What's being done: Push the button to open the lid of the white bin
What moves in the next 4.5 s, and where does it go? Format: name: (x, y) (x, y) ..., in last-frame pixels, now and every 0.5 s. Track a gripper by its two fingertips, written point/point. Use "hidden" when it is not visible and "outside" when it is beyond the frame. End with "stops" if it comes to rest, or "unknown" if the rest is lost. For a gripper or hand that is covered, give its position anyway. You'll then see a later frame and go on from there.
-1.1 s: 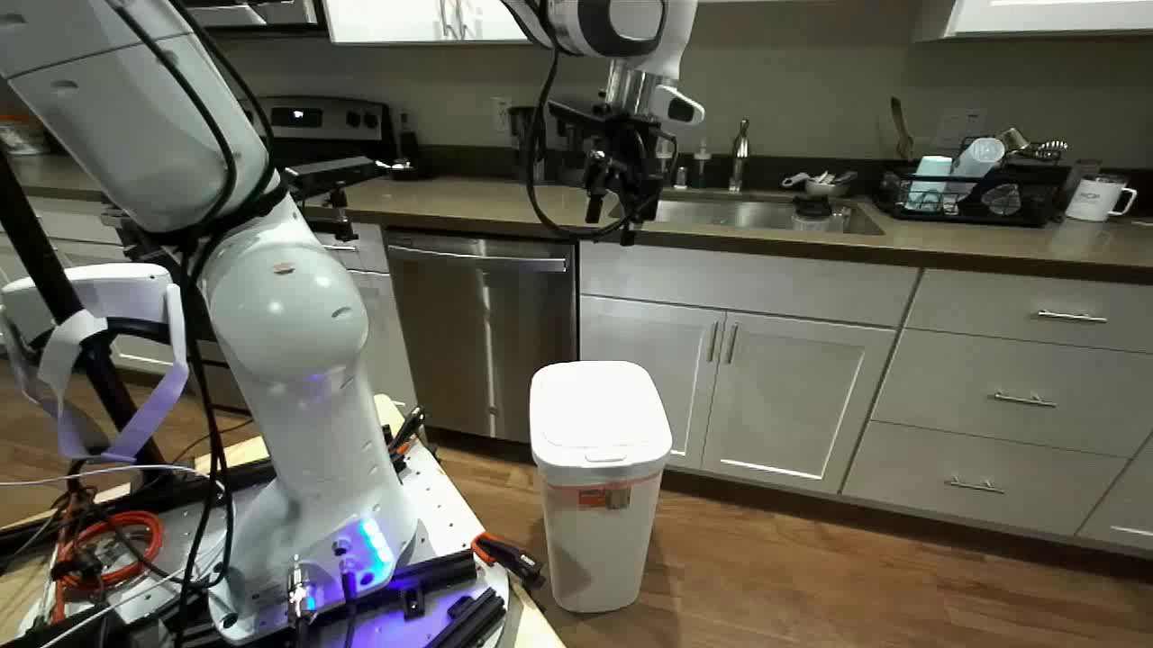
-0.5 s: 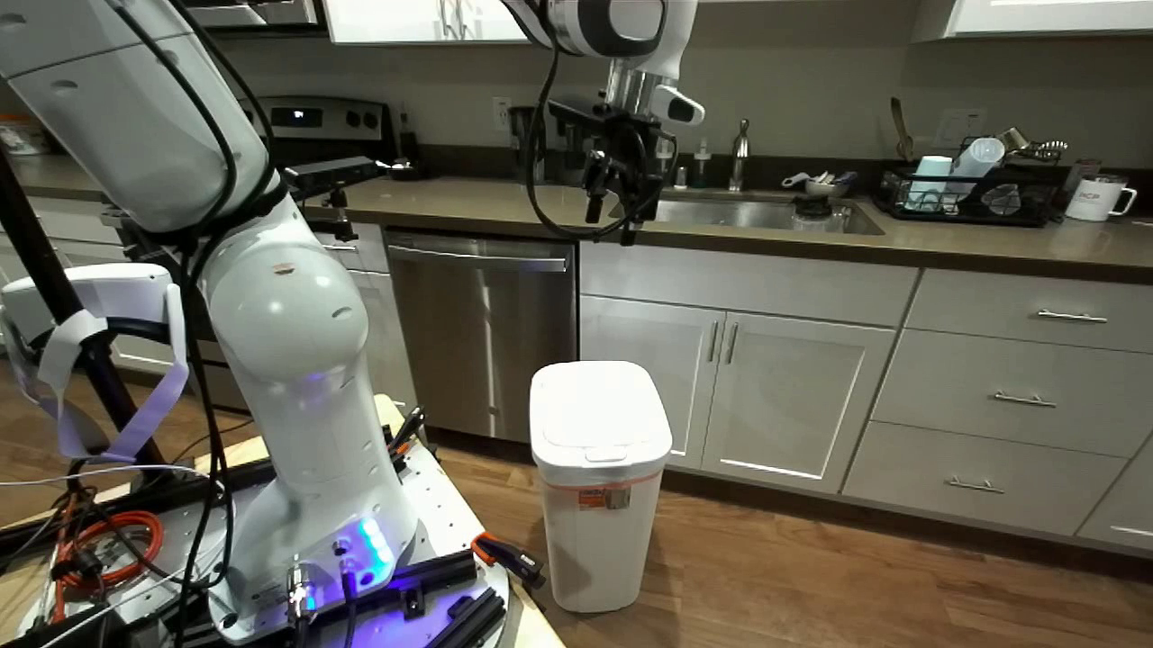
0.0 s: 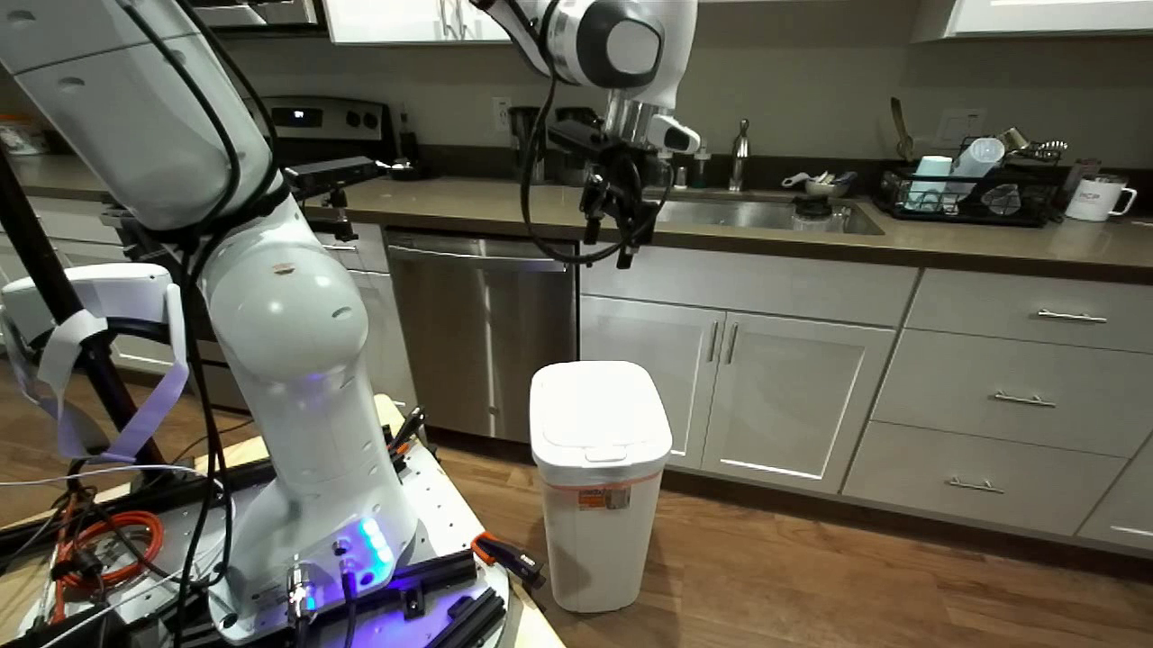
black robot gripper: (589, 243)/(623, 268) (584, 316)/(620, 341) (591, 359)/(619, 377) (600, 400)/(617, 412) (607, 437)/(616, 442) (606, 447)/(614, 451) (604, 456)/(612, 460) stops

